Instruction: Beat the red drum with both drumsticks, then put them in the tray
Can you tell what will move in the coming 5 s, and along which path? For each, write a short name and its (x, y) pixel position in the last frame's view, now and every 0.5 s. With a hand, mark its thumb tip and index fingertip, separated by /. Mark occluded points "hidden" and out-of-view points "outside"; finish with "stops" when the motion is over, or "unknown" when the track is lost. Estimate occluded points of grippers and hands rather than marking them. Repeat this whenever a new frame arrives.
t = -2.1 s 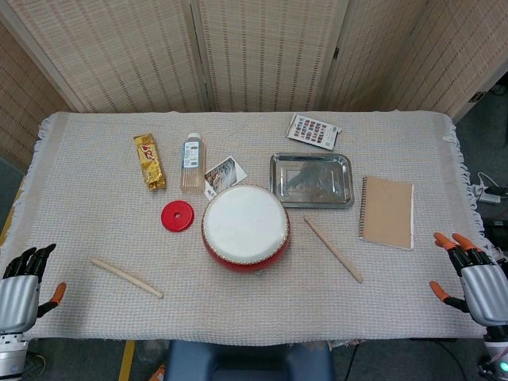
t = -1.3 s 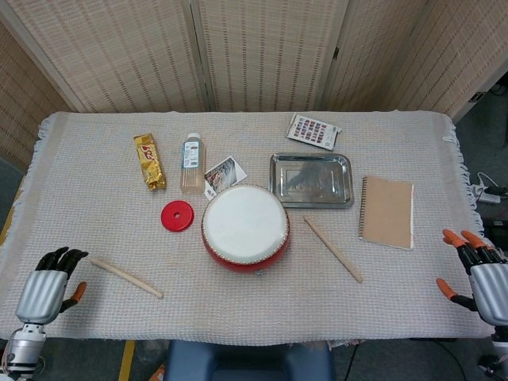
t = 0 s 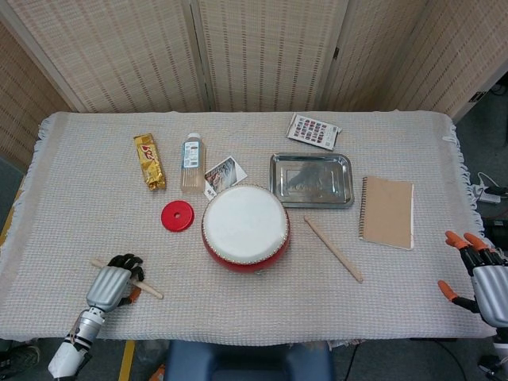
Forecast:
wooden drumstick: (127, 279) (129, 277) (122, 268) (119, 263) (114, 265) (108, 270) (103, 276) (107, 279) (109, 282) (110, 285) (115, 288)
left robot hand: (138, 290)/(141, 278) (142, 281)/(141, 271) (120, 265)/(132, 260) (115, 257)/(131, 259) (117, 258)/(127, 269) (120, 264)/(124, 280) (126, 275)/(127, 290) (133, 279)/(129, 294) (139, 285)/(129, 295) (141, 287)/(128, 298) (143, 289)/(130, 301)

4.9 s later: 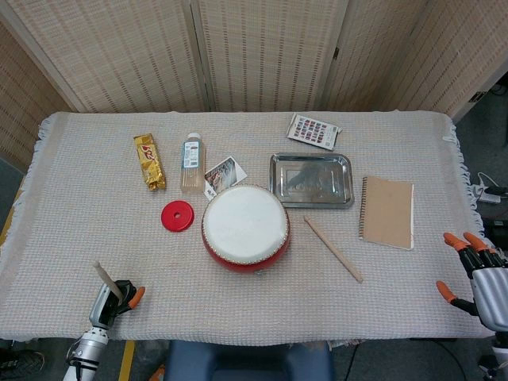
wooden drumstick: (113, 287) (121, 291) (124, 289) (126, 278) (127, 271) (128, 278) (133, 284) (133, 285) (131, 285) (127, 285) (125, 285)
wooden drumstick: (333, 249) (333, 249) (333, 249) (333, 249) (333, 249) (333, 249) (333, 249) (333, 248) (334, 246) (325, 245) (327, 235)
left robot hand: (143, 289)/(130, 302) (143, 289)/(132, 300) (139, 285)/(130, 295) (126, 268)/(119, 278) (121, 262)/(115, 272) (124, 268)/(117, 280) (131, 275)/(124, 286) (132, 275)/(124, 287) (129, 277)/(122, 287) (126, 276)/(119, 287) (124, 276)/(117, 287)
right robot hand: (438, 283)/(445, 234) (437, 283)/(444, 234) (434, 284)/(438, 236) (421, 283)/(422, 250) (366, 260)/(367, 241) (333, 248)/(331, 231) (325, 250)/(325, 232) (325, 249)/(325, 237) (327, 252)/(324, 241) (320, 249)/(316, 238) (326, 236)/(319, 220)

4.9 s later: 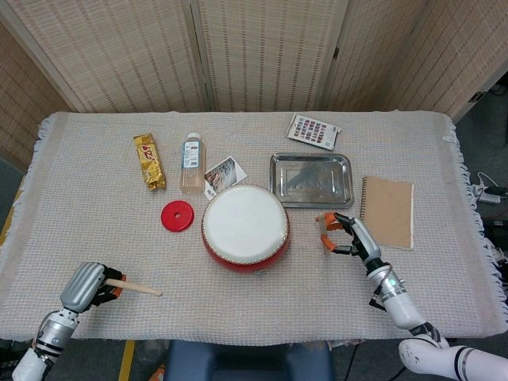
wooden drumstick: (125, 285) (125, 286) (125, 287) (125, 289) (123, 290) (125, 291) (126, 291) (126, 291) (127, 290) (131, 273) (142, 240)
wooden drumstick: (325, 236) (336, 231) (332, 228) (331, 231) (335, 234) (343, 245) (343, 247) (330, 238) (325, 240) (325, 236) (307, 212)
left robot hand: (124, 276)/(117, 287) (125, 277)/(118, 287) (125, 278)/(118, 288) (124, 280)/(117, 290) (123, 280)/(115, 291) (124, 281)/(117, 291) (125, 282)/(118, 292) (125, 281)/(118, 291) (125, 280)/(118, 291) (126, 260)/(119, 270) (134, 231)/(126, 239)
right robot hand: (323, 237)/(317, 220) (336, 232)/(325, 218) (342, 223)/(321, 219) (337, 225)/(318, 226) (330, 232)/(315, 240) (326, 242)/(318, 253) (320, 244)/(316, 256) (317, 246)/(307, 254) (315, 247)/(308, 250) (319, 241)/(321, 249) (315, 217)/(321, 225)

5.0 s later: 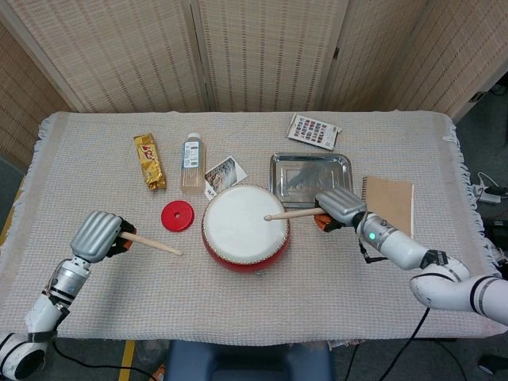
wooden drumstick: (142, 240) (153, 217) (183, 221) (180, 214) (188, 223) (184, 217) (183, 213) (190, 224) (185, 214) (180, 213) (187, 220)
wooden drumstick: (307, 212) (306, 208) (297, 194) (306, 211) (294, 202) (291, 208) (299, 212) (294, 202) (297, 209) (299, 202) (294, 197)
left robot hand: (134, 231)/(126, 239) (144, 213)/(136, 219) (172, 214)/(165, 221) (167, 206)/(160, 214) (176, 216)/(170, 223) (171, 210)/(164, 217) (169, 206)/(162, 213) (178, 216)/(171, 223) (172, 206)/(165, 213) (171, 206)/(164, 213) (175, 212)/(168, 219)
right robot hand: (315, 217)/(321, 225) (315, 210)/(322, 217) (308, 197)/(314, 206) (317, 213)/(324, 219) (306, 204)/(312, 210) (302, 210)/(309, 215) (309, 213)/(315, 220) (302, 203)/(308, 210) (303, 209)/(310, 214) (305, 204)/(311, 210) (302, 198)/(309, 205)

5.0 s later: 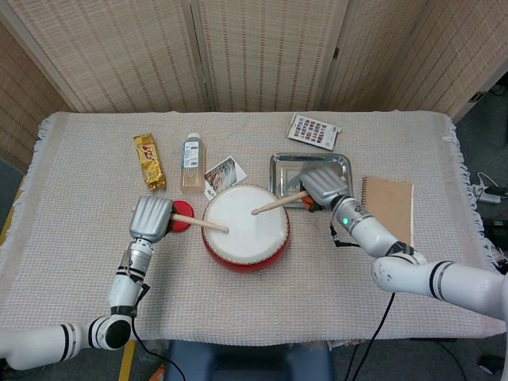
wooden drumstick: (187, 220) (188, 220) (188, 218) (191, 219) (187, 222) (165, 215) (155, 211) (155, 211) (160, 215) (182, 220) (204, 217)
wooden drumstick: (294, 197) (293, 199) (296, 203) (299, 200) (303, 190) (315, 185) (316, 185) (315, 195) (315, 200) stops
left robot hand: (175, 212)/(168, 219) (176, 212)/(169, 220) (176, 210)/(169, 217) (178, 211)/(171, 218) (175, 214)/(167, 221) (155, 208)/(148, 216) (147, 205)/(139, 213) (147, 205)/(139, 213) (151, 207)/(143, 216) (170, 211)/(162, 219) (190, 211)/(183, 217)
right robot hand: (302, 198)/(309, 205) (301, 200)/(308, 206) (304, 204)/(310, 210) (307, 201)/(313, 208) (312, 191)/(318, 198) (326, 187)/(330, 193) (326, 192)/(326, 185) (324, 196)/(318, 174) (315, 195)/(307, 168) (308, 209)/(298, 174) (279, 222)/(268, 187)

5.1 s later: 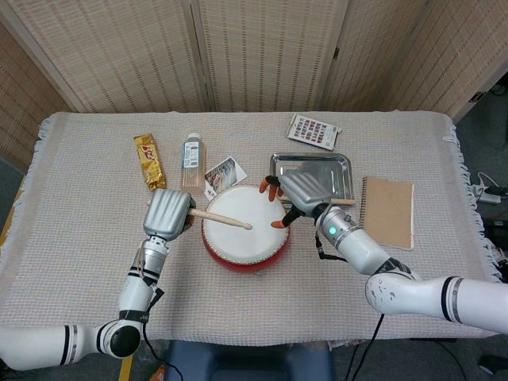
wooden drumstick: (209, 216) (212, 210) (216, 208) (219, 210) (219, 213) (221, 210) (222, 209) (229, 212) (232, 213) (239, 209) (258, 202)
left robot hand: (194, 211)/(187, 216) (202, 206)/(195, 212) (207, 206)/(199, 212) (211, 207)/(203, 213) (211, 209)/(203, 214) (212, 208)/(204, 213) (213, 210)/(208, 205) (214, 214)/(214, 188) (214, 216)/(219, 169) (213, 214)/(223, 164) (208, 210)/(219, 166)
right robot hand: (272, 225)/(261, 190) (256, 231)/(248, 204) (243, 225)/(241, 209) (232, 222)/(233, 209) (230, 219)/(233, 211) (233, 216)/(236, 208) (237, 215)/(239, 206) (237, 215)/(239, 206) (238, 214)/(240, 206) (245, 210)/(248, 203) (271, 203)/(274, 195)

